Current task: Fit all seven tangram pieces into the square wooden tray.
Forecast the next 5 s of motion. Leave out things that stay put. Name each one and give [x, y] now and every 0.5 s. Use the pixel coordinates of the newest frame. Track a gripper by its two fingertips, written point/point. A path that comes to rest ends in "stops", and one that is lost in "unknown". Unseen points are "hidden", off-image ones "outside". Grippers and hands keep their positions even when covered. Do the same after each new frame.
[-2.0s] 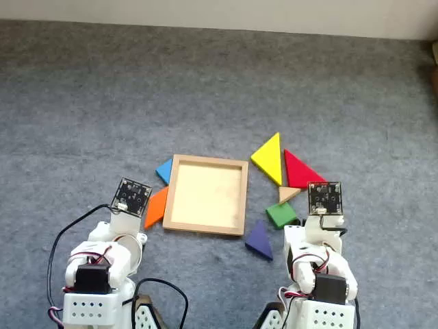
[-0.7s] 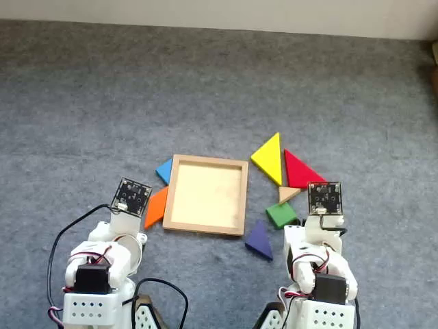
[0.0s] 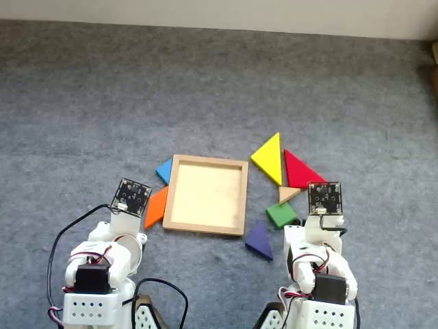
left gripper: [129, 219]/[136, 221] [125, 218]/[132, 219] [114, 217]/[121, 218] stops
right gripper: [298, 220]/[305, 220] [302, 210]/[309, 210] [312, 188]/[320, 188] [285, 168]/[299, 167] [266, 155]/[289, 153] [257, 152]/[285, 149] [257, 152]/[284, 149] [259, 151]/[284, 149] [260, 153]/[284, 151] [259, 165]/[285, 162] [258, 171]/[286, 166]

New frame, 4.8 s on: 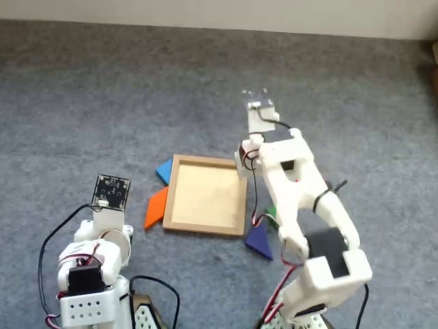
yellow large triangle: hidden hidden [271, 164] [273, 167] [274, 169] [275, 169] [275, 169] [274, 170] hidden hidden [224, 196]
tan small triangle: hidden hidden [287, 194] [288, 194] [288, 194] [288, 194] [288, 194] [284, 195] [277, 197] hidden hidden
right gripper: [259, 173]/[286, 169] [257, 167]/[287, 163] [257, 165]/[287, 160] [259, 170]/[287, 161] [261, 173]/[288, 162] [261, 174]/[288, 161] [262, 174]/[287, 161] [262, 174]/[287, 161] [240, 186]/[264, 175] [219, 194]/[244, 187] [208, 192]/[235, 192]

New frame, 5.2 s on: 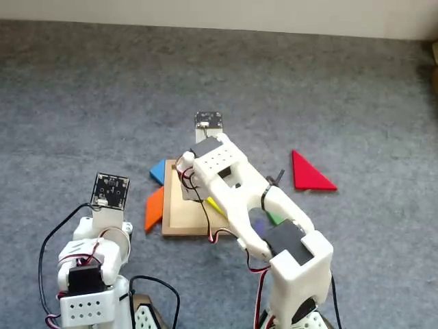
red large triangle: [309, 175] [309, 175] [309, 175] [309, 175] [309, 174] [310, 173] [311, 174] [313, 172] [308, 159] [256, 156] [215, 163]
right gripper: [207, 193]/[237, 191] [220, 178]/[250, 175] [264, 175]/[294, 169] [292, 181]/[319, 168] [296, 179]/[321, 163] [297, 181]/[320, 163] [299, 185]/[318, 166] [301, 182]/[319, 164] [296, 169]/[314, 151] [246, 169]/[262, 149] [208, 178]/[221, 156]

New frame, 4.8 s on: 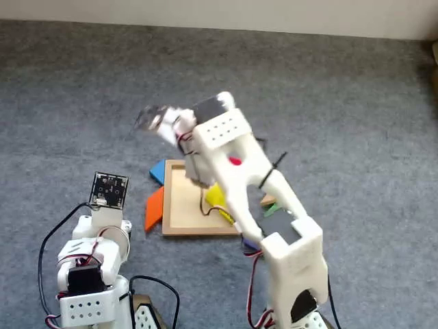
red large triangle: [219, 160] [209, 168] [201, 173] [203, 171] [203, 171] [203, 171] [203, 171] [203, 171] [203, 171] [203, 171] hidden
right gripper: [211, 175]/[225, 154] [203, 182]/[214, 159] [196, 186]/[205, 161] [203, 181]/[217, 154] [221, 180]/[241, 156] [267, 209]/[292, 189] [269, 215]/[290, 197] [271, 221]/[289, 206] [252, 218]/[269, 204] [220, 210]/[237, 196] [205, 209]/[223, 194]

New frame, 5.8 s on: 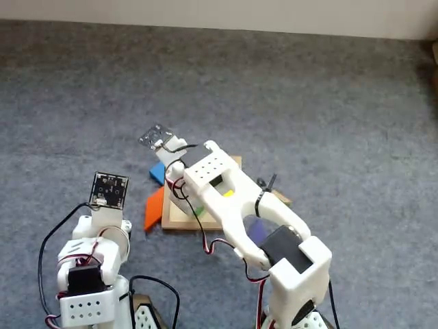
tan small triangle: [276, 199] hidden [276, 199] hidden hidden hidden hidden hidden hidden hidden [216, 215]
right gripper: [188, 209]/[207, 194] [229, 196]/[250, 180] [272, 206]/[287, 188] [276, 211]/[281, 191] [275, 208]/[279, 192] [275, 205]/[278, 191] [272, 200]/[276, 186] [247, 204]/[249, 190] [217, 220]/[216, 206] [217, 221]/[218, 207] [213, 216]/[218, 200]

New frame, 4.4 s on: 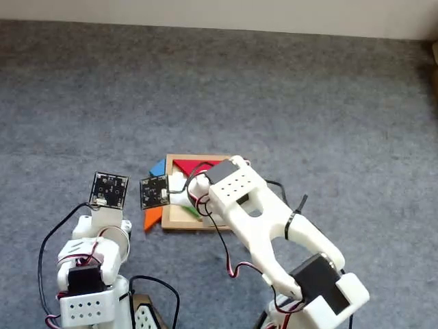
right gripper: [218, 222]/[218, 208] [214, 217]/[218, 202] [216, 224]/[222, 208] [228, 229]/[237, 214] [242, 233]/[254, 220] [250, 238]/[269, 226] [246, 244]/[272, 230] [248, 246]/[271, 233] [251, 243]/[270, 233] [253, 239]/[271, 229] [213, 222]/[229, 211]

